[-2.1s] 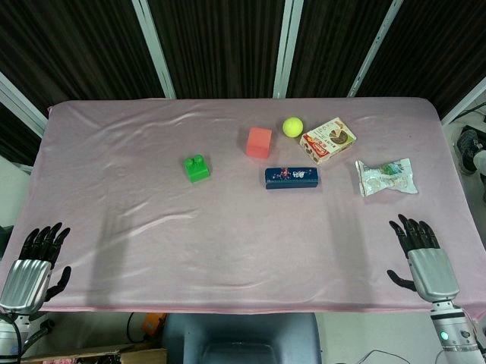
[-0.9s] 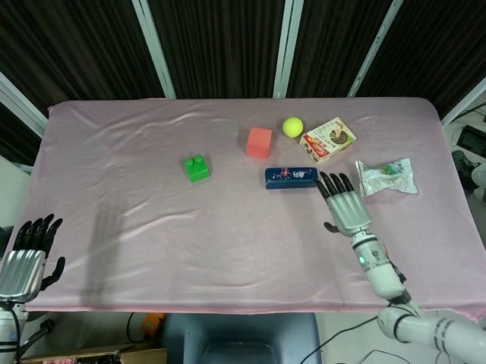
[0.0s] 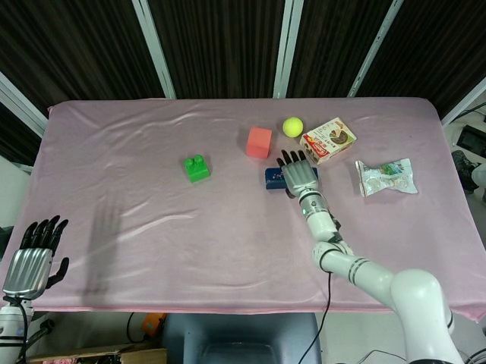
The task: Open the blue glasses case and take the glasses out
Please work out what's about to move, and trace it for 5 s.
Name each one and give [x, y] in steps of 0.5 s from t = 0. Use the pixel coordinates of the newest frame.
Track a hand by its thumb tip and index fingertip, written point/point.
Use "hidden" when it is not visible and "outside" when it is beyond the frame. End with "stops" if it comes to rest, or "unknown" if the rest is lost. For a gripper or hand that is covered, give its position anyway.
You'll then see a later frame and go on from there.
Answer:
blue glasses case: [292, 177] [292, 178] [295, 183] [304, 189] [305, 185] stops
left robot hand: [66, 258]/[68, 220] [66, 257]/[67, 219] [75, 259]/[78, 222] [80, 262]/[85, 224] stops
right robot hand: [287, 190]/[277, 159] [280, 197]/[271, 169] [292, 215]/[279, 190] [322, 219]/[316, 208] [341, 205]/[332, 184] [339, 202]/[330, 174] [317, 199]/[311, 175] [317, 196]/[313, 175] [319, 194]/[315, 174] [320, 191]/[317, 174] [320, 183]/[317, 170]

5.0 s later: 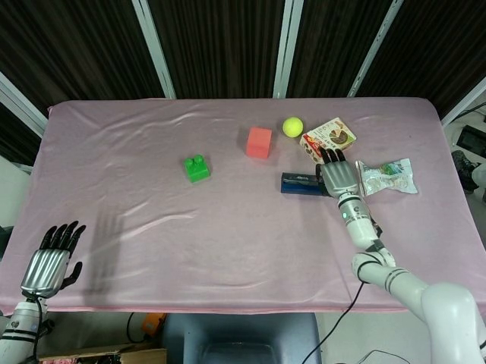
blue glasses case: [308, 184] [308, 176] [308, 176] [308, 176] [301, 181] [285, 193] [283, 217] [296, 231] [310, 234] [314, 230] [314, 230]
thin-framed glasses: hidden [308, 184] [308, 184] [308, 184] [303, 189] [290, 200] [295, 219] [305, 226] [309, 223] [306, 218] [306, 218]
right robot hand: [320, 183]/[317, 170] [317, 170]/[313, 147] [306, 180]/[300, 154] [299, 196]/[291, 175] [292, 209]/[285, 189] [287, 231]/[277, 210] [311, 254]/[298, 235] [333, 255]/[321, 236] [340, 239]/[330, 222] [333, 226]/[325, 208] [324, 219]/[316, 202]

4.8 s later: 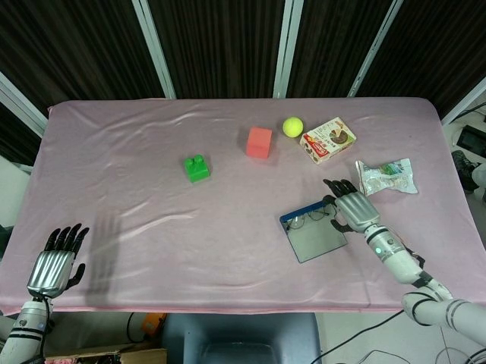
blue glasses case: [314, 230] [314, 230] [314, 230] [314, 229] [307, 224] [304, 223] [306, 214] [313, 198] [320, 192] stops
thin-framed glasses: [306, 218] [306, 218] [306, 218] [306, 218] [301, 213] [303, 224] [309, 225] [314, 224] stops
right robot hand: [332, 221]/[323, 202] [312, 216]/[306, 202] [308, 214]/[305, 206] [308, 213]/[305, 206] [303, 208]/[301, 200] [301, 207]/[299, 199] [305, 197]/[303, 189] [314, 182]/[313, 174] [323, 176]/[320, 158] [317, 189]/[306, 155] [319, 217]/[312, 196]

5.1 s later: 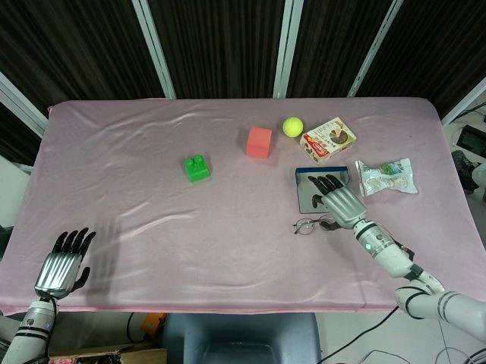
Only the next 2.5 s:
thin-framed glasses: [316, 224] [316, 224] [315, 225] [311, 226] [260, 215] [222, 217]
right robot hand: [320, 223]/[314, 206] [317, 223]/[314, 214] [315, 223]/[313, 218] [311, 223]/[310, 218] [260, 212]/[258, 206] [220, 215]/[216, 208]

